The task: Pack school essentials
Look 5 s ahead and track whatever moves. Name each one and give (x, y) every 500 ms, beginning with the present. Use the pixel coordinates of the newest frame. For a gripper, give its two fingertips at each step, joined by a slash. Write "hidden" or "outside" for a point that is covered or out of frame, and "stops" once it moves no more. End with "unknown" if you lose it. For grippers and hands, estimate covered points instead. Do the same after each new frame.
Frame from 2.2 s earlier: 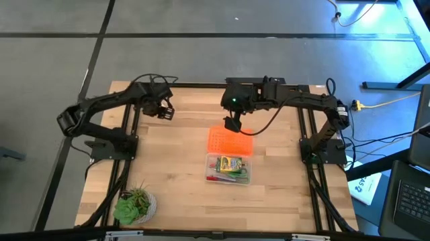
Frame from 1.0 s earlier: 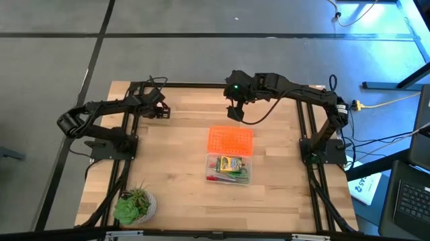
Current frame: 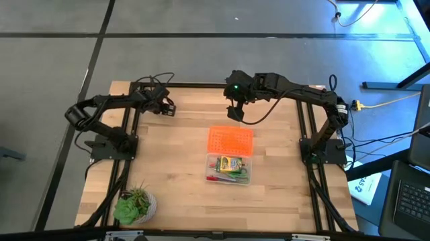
pink sticky note pad: (162, 108) (170, 117) (176, 127) (180, 133) stops
robot's left gripper: (161, 112)/(166, 113) (171, 122)/(175, 123) (178, 137)/(183, 139) (178, 127)/(182, 131) (177, 128)/(180, 132) (177, 128)/(180, 132) (176, 129)/(181, 134) (175, 127)/(184, 138) stops
robot's right gripper: (227, 108)/(233, 92) (227, 108)/(233, 92) (228, 109)/(232, 92) (228, 115)/(231, 99) (230, 127)/(228, 111) (230, 127)/(228, 111) (230, 127)/(228, 111) (230, 127)/(228, 111) (228, 126)/(227, 111) stops

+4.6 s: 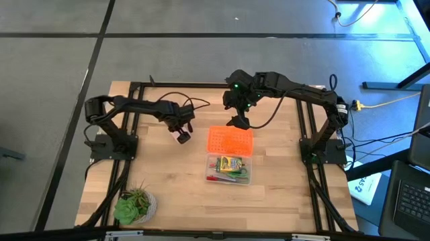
pink sticky note pad: (180, 132) (181, 132) (181, 132) hidden hidden hidden (205, 149) (211, 156) (212, 163) stops
robot's left gripper: (175, 128)/(183, 139) (175, 128)/(184, 139) (176, 129)/(184, 140) (177, 130)/(183, 139) (178, 129)/(183, 139) (186, 134)/(189, 145) (202, 136)/(204, 149) (212, 149)/(214, 162) (214, 160)/(214, 172) stops
robot's right gripper: (227, 126)/(226, 110) (227, 125)/(225, 110) (225, 124)/(224, 109) (225, 124)/(224, 109) (225, 124)/(223, 109) (223, 123)/(222, 107) (254, 145)/(255, 131) (266, 164)/(269, 150) (265, 166)/(267, 153) (261, 166)/(262, 153) (253, 165)/(253, 153)

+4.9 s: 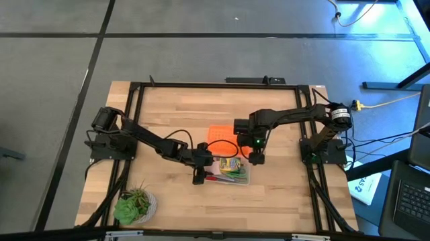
robot's left gripper: (214, 162)/(213, 174) (214, 162)/(213, 174) (214, 162)/(213, 174) (214, 160)/(213, 177) (212, 155)/(211, 172) (206, 142)/(208, 158) (201, 149)/(206, 164) (199, 153)/(206, 166) stops
robot's right gripper: (254, 166)/(255, 153) (247, 165)/(247, 152) (243, 164)/(243, 152) (243, 164)/(243, 151) (243, 164)/(242, 151) (241, 164)/(241, 151) (245, 157)/(246, 143) (250, 131)/(256, 117) (253, 134)/(260, 123) (250, 135)/(257, 124) (246, 137)/(252, 125)

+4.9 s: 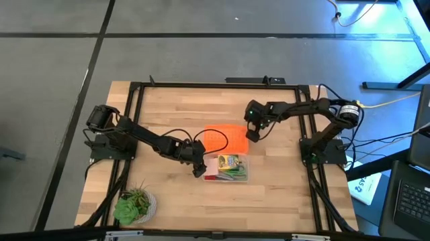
robot's right gripper: (247, 135)/(253, 124) (244, 136)/(248, 124) (240, 132)/(244, 119) (237, 133)/(241, 120) (236, 132)/(240, 119) (237, 131)/(239, 123) (237, 132)/(237, 131) (234, 129)/(234, 128) (234, 127)/(234, 126) (234, 127)/(234, 126) (234, 118)/(234, 117)

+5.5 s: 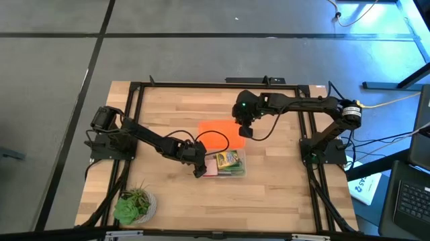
clear pencil box with orange lid: (222, 149) (222, 149) (222, 149) (222, 152) (221, 154) (222, 156) (223, 158) (222, 162) (221, 168) (219, 174) (218, 178)
pink sticky note pad: (210, 167) (210, 167) (210, 167) (209, 167) (209, 167) (209, 167) (208, 168) (208, 170) (207, 172) (205, 175) hidden
yellow and green crayon box: (226, 159) (225, 159) (225, 159) (226, 162) (227, 164) (227, 166) (228, 169) (227, 171) (226, 174) (224, 177) hidden
robot's left gripper: (197, 155)/(204, 168) (197, 155)/(204, 168) (197, 155)/(204, 168) (197, 155)/(205, 168) (197, 154)/(205, 167) (197, 154)/(205, 167) (198, 155)/(205, 168) (199, 154)/(205, 169) (195, 152)/(201, 168) (190, 142)/(197, 158) (191, 146)/(198, 162)
robot's right gripper: (236, 122)/(236, 120) (237, 122)/(238, 117) (246, 120)/(248, 116) (243, 124)/(245, 121) (240, 130)/(241, 127) (239, 133)/(239, 130) (238, 137)/(237, 135) (237, 140)/(236, 138) (232, 142)/(230, 139) (230, 158)/(227, 154) (227, 171)/(224, 166)

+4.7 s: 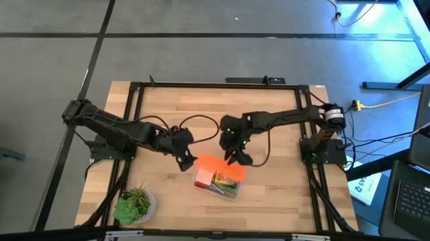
clear pencil box with orange lid: (218, 177) (217, 179) (217, 179) (217, 179) (217, 181) (218, 175) (220, 160) (219, 147) (218, 142) stops
robot's left gripper: (190, 142)/(197, 158) (192, 149)/(198, 165) (193, 151)/(196, 169) (200, 165)/(200, 172) (200, 175)/(200, 175) (201, 171)/(201, 171) (203, 153)/(203, 153) (203, 143)/(203, 143) (195, 131)/(195, 131) (172, 116)/(172, 116) (151, 113)/(151, 113)
robot's right gripper: (228, 165)/(226, 161) (229, 167)/(227, 162) (229, 171)/(229, 166) (227, 179)/(227, 179) (226, 183)/(226, 183) (228, 179)/(228, 179) (230, 158)/(230, 157) (229, 144)/(229, 144) (234, 129)/(234, 129) (255, 120)/(255, 120) (270, 121)/(270, 121)

